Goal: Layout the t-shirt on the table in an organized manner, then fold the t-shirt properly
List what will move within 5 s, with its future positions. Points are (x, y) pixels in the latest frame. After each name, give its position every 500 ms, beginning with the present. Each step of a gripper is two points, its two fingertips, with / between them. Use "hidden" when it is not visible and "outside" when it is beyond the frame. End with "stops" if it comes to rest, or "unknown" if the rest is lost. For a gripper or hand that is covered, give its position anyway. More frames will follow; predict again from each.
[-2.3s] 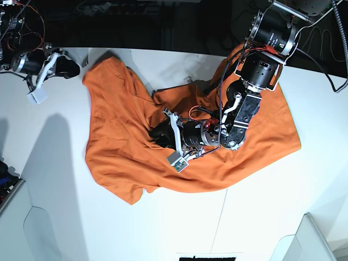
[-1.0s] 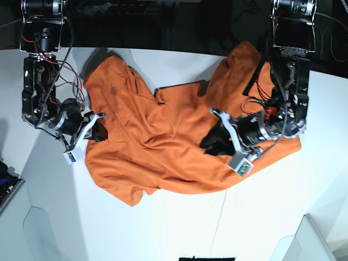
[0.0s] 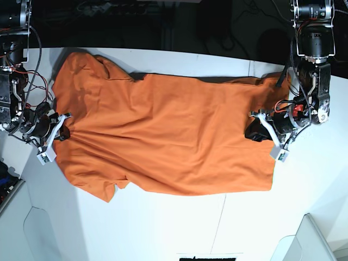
orange t-shirt: (159, 132) (153, 130) (151, 129) (151, 129) (151, 129) (151, 129) (151, 129) (152, 129) (154, 127) (157, 125) (155, 122)
robot's left gripper: (248, 138)/(241, 134) (236, 156)/(227, 150) (281, 131)/(273, 127) (292, 78)/(280, 74) (284, 76)/(272, 73) (285, 86)/(270, 81) (270, 89)/(255, 83) (269, 91)/(253, 85) (269, 91)/(253, 85) (266, 90)/(264, 89) (282, 104)/(281, 103)
robot's right gripper: (66, 141)/(66, 141) (45, 146)/(45, 146) (17, 114)/(17, 114) (25, 72)/(19, 71) (44, 67)/(36, 66) (60, 69)/(52, 67) (59, 72)/(52, 70) (65, 70)/(58, 68) (67, 71)/(59, 71) (68, 74)/(67, 74) (48, 83)/(48, 83)

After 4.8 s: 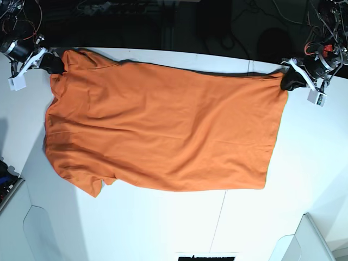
orange t-shirt: (158, 123) (153, 133) (150, 149) (148, 157) (148, 157) (148, 157) (148, 157) (148, 158) (148, 160) (149, 150) (145, 124)
robot's left gripper: (280, 91)/(279, 91) (275, 115)/(274, 114) (259, 128)/(258, 128) (259, 133)/(258, 133) (276, 152)/(268, 150) (259, 143)/(249, 138) (266, 128)/(253, 125) (262, 134)/(248, 134) (256, 135)/(255, 135) (263, 123)/(262, 123) (259, 94)/(258, 93)
robot's right gripper: (58, 76)/(58, 76) (43, 106)/(43, 106) (39, 136)/(39, 136) (58, 147)/(55, 146) (40, 157)/(32, 153) (52, 156)/(42, 153) (43, 132)/(33, 125) (58, 135)/(45, 126) (67, 142)/(62, 139) (56, 125)/(55, 125) (49, 98)/(48, 98)

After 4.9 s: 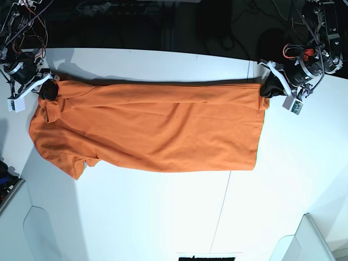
orange t-shirt: (145, 126) (143, 119) (139, 118) (139, 117) (139, 117) (139, 118) (139, 118) (139, 118) stops
robot's left gripper: (259, 97)/(258, 97) (262, 95)/(256, 92) (284, 113)/(270, 106) (274, 144)/(257, 131) (275, 164)/(259, 160) (253, 167)/(238, 165) (245, 163)/(244, 163) (253, 162)/(252, 162) (258, 167)/(258, 167) (266, 170)/(249, 165) (247, 172)/(230, 171)
robot's right gripper: (50, 101)/(49, 101) (51, 91)/(43, 89) (20, 101)/(10, 98) (20, 152)/(9, 147) (26, 159)/(16, 152) (43, 157)/(32, 152) (48, 158)/(40, 155) (34, 153)/(33, 153) (25, 148)/(25, 148) (25, 141)/(24, 141) (26, 141)/(25, 140)

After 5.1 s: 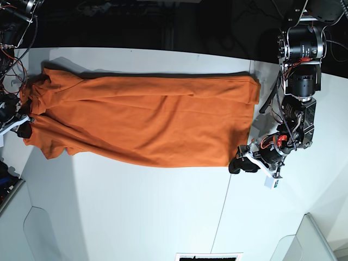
orange t-shirt: (136, 117) (135, 116) (134, 114) (127, 107) (118, 98) (119, 98) (120, 98) (120, 98) (116, 93) stops
robot's left gripper: (245, 173)/(228, 172) (230, 161)/(230, 161) (239, 172)/(238, 171) (232, 133)/(232, 132) (245, 114)/(244, 113) (247, 138)/(240, 130) (130, 91)/(124, 81) (95, 69)/(89, 59) (96, 79)/(90, 70) (98, 76)/(92, 67) (98, 76)/(92, 66)
robot's right gripper: (26, 141)/(25, 140) (26, 141)/(25, 140) (23, 139)/(22, 139) (19, 130)/(19, 130) (17, 121)/(17, 120) (18, 122)/(17, 122) (18, 127)/(17, 127) (19, 121)/(19, 121) (25, 94)/(14, 91) (13, 111)/(2, 108) (39, 131)/(27, 128)

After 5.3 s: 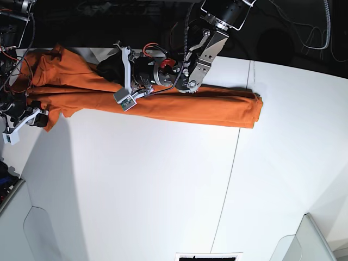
robot's left gripper: (98, 76)/(92, 66) (102, 86)/(96, 77) (104, 97)/(98, 88) (103, 97)/(97, 89) (94, 89)/(89, 80) (125, 109)/(119, 100) (239, 144)/(228, 142) (266, 113)/(252, 111) (257, 123)/(242, 120) (250, 124)/(236, 120) (249, 126)/(233, 120)
robot's right gripper: (44, 127)/(37, 125) (32, 131)/(32, 131) (21, 109)/(21, 108) (29, 86)/(23, 86) (28, 101)/(19, 102) (34, 96)/(33, 96) (36, 91)/(35, 91) stops

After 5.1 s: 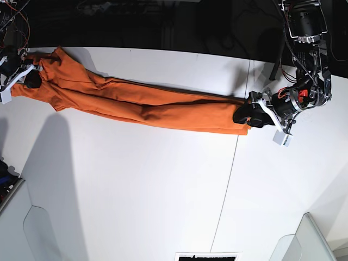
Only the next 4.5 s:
orange t-shirt: (119, 99) (119, 99) (119, 99) (120, 99) (117, 99) (110, 97) (92, 95) (87, 94) (86, 93) (84, 90)
robot's left gripper: (249, 126)/(232, 120) (250, 128)/(233, 122) (251, 133)/(233, 125) (254, 128)/(235, 121) (225, 121)/(207, 112) (215, 128)/(212, 126) (134, 114)/(131, 110) (119, 120)/(105, 105) (112, 124)/(99, 110) (91, 120)/(77, 98)

